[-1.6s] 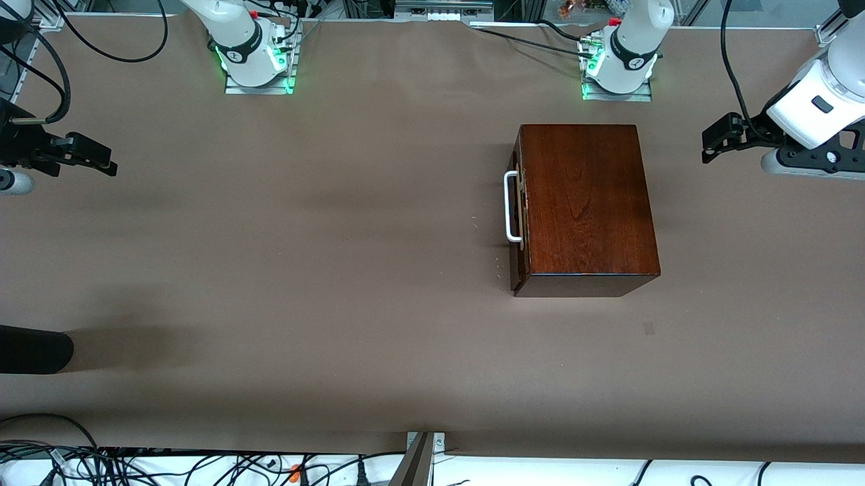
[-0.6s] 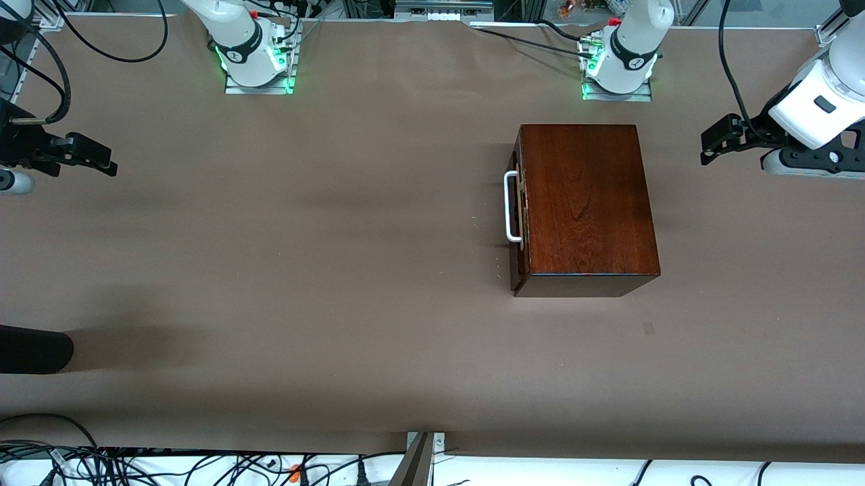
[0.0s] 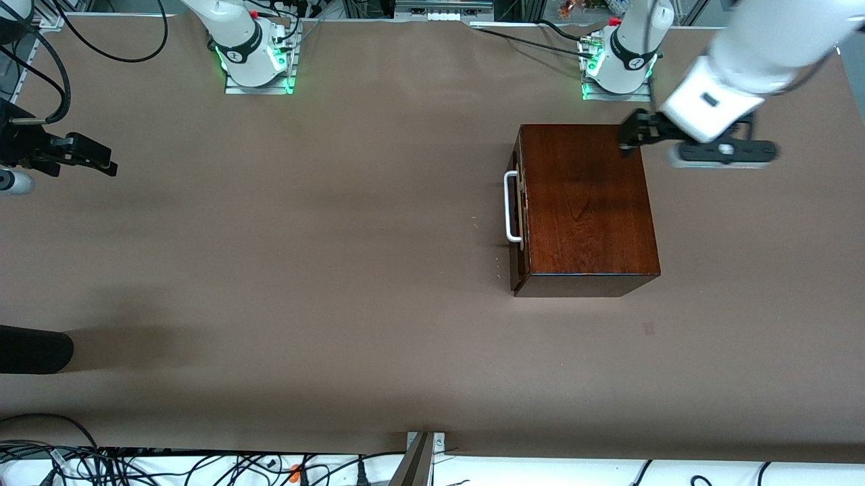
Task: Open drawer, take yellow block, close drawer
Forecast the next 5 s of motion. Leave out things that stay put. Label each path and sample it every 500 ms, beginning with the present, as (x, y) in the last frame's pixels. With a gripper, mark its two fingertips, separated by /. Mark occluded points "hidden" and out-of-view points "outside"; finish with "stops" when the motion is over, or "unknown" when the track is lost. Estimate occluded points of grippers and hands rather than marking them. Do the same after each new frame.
wooden drawer with white handle: (577, 208) (577, 208) (577, 208) (577, 208) (577, 208) (577, 208) (577, 208) (577, 208) (571, 208) (564, 208) (550, 208)
robot's left gripper: (622, 152)/(676, 153) (511, 133)/(562, 132) (460, 149)/(504, 146) (460, 172)/(501, 169) (467, 185)/(507, 185) (471, 195)/(509, 194) (472, 202)/(509, 200) (473, 208)/(509, 205) (471, 209)/(508, 205) (458, 206)/(495, 203) (444, 206)/(480, 203)

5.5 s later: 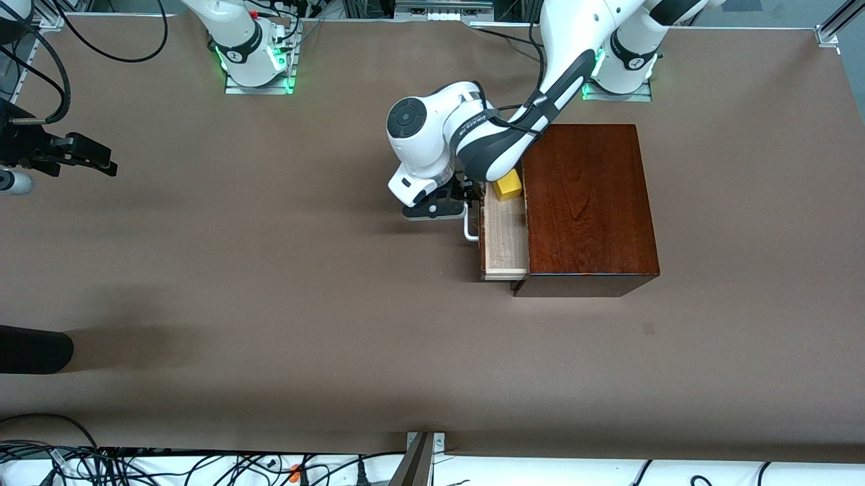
wooden drawer with white handle: (538, 208) (523, 208) (509, 208) (501, 208) stops
yellow block: (507, 185) (493, 186) (480, 186) (470, 186) stops
robot's left gripper: (432, 205)/(468, 203) (418, 203)/(454, 202) (403, 203)/(440, 202) (394, 201)/(431, 200) (405, 195)/(448, 192) (483, 188)/(532, 185) (556, 200)/(607, 197) (645, 185)/(699, 185) (705, 160)/(759, 164) (701, 159)/(755, 164) (708, 160)/(763, 164)
robot's right gripper: (60, 171)/(112, 171) (60, 171)/(112, 171) (60, 171)/(112, 171) (60, 171)/(112, 171) (60, 171)/(113, 171) (116, 176)/(166, 172) (231, 189)/(274, 198) (334, 174)/(369, 201) (424, 154)/(445, 189) (465, 159)/(482, 193) (465, 161)/(482, 193)

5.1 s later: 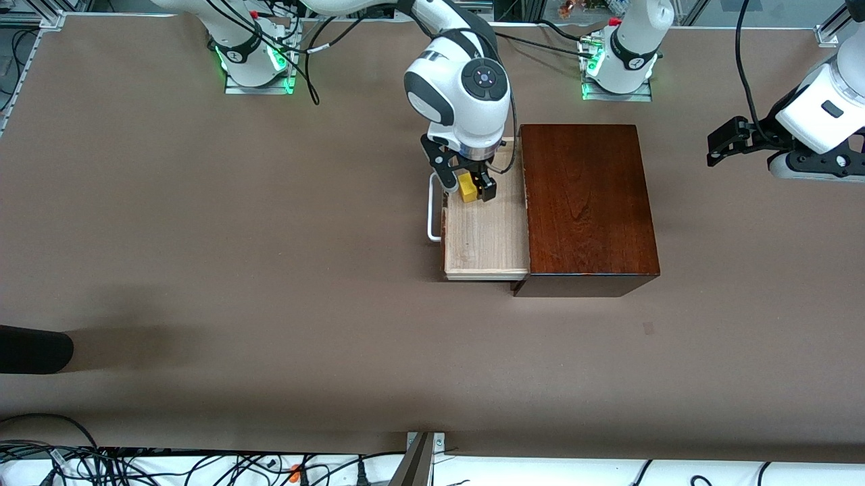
yellow block: (470, 186) (470, 186) (464, 184) (433, 186) (351, 220) (279, 244) (228, 258) (232, 254) stops
robot's left gripper: (711, 160)/(767, 164) (711, 161)/(767, 164) (711, 161)/(767, 164) (711, 161)/(767, 165) (691, 159)/(748, 165) (626, 152)/(680, 167) (532, 143)/(577, 170) (467, 142)/(491, 180) (433, 141)/(439, 179) (426, 156)/(427, 192) (431, 171)/(430, 205)
robot's right gripper: (463, 165)/(480, 196) (464, 172)/(477, 197) (468, 175)/(479, 193) (437, 170)/(450, 190) (346, 207)/(365, 225) (246, 241)/(270, 250) (213, 253)/(236, 253) (219, 253)/(241, 251) (205, 250)/(242, 247) (153, 242)/(197, 238) (94, 217)/(145, 214)

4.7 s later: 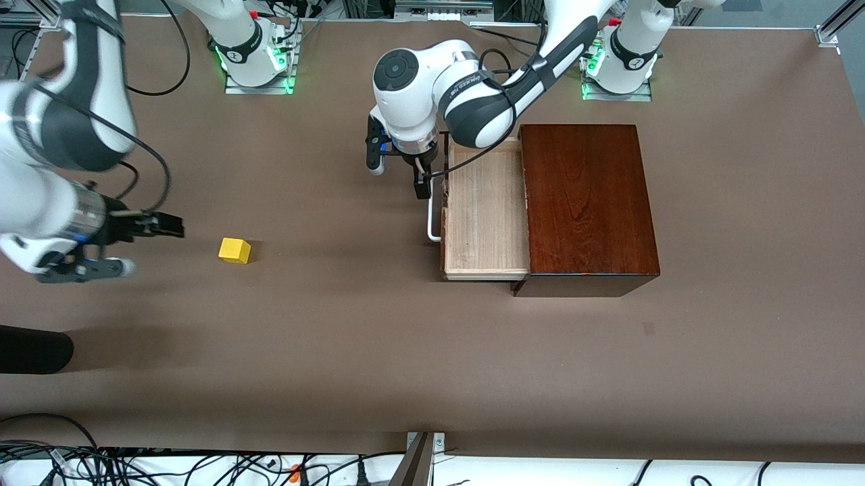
wooden drawer with white handle: (501, 208) (501, 208) (501, 208) (502, 208) (512, 208) (523, 208) (543, 208) (567, 208) (575, 208) stops
robot's left gripper: (427, 159)/(427, 194) (431, 172)/(430, 207) (432, 177)/(431, 211) (440, 183)/(439, 217) (446, 181)/(445, 216) (461, 181)/(462, 217) (478, 180)/(481, 215) (501, 175)/(505, 210) (513, 175)/(520, 210) (494, 172)/(507, 204) (478, 165)/(511, 189)
robot's right gripper: (133, 236)/(179, 232) (82, 210)/(134, 208) (67, 196)/(118, 192) (37, 167)/(93, 166) (42, 163)/(96, 162) (45, 164)/(99, 162) stops

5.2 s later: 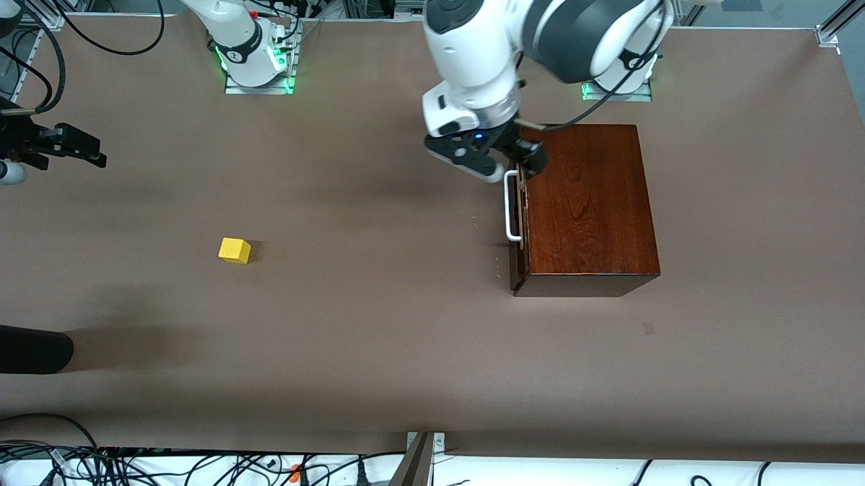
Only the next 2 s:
robot's left gripper: (487, 156)/(528, 175) (563, 165)/(618, 173) (638, 153)/(695, 150) (689, 156)/(744, 155) (702, 156)/(757, 156)

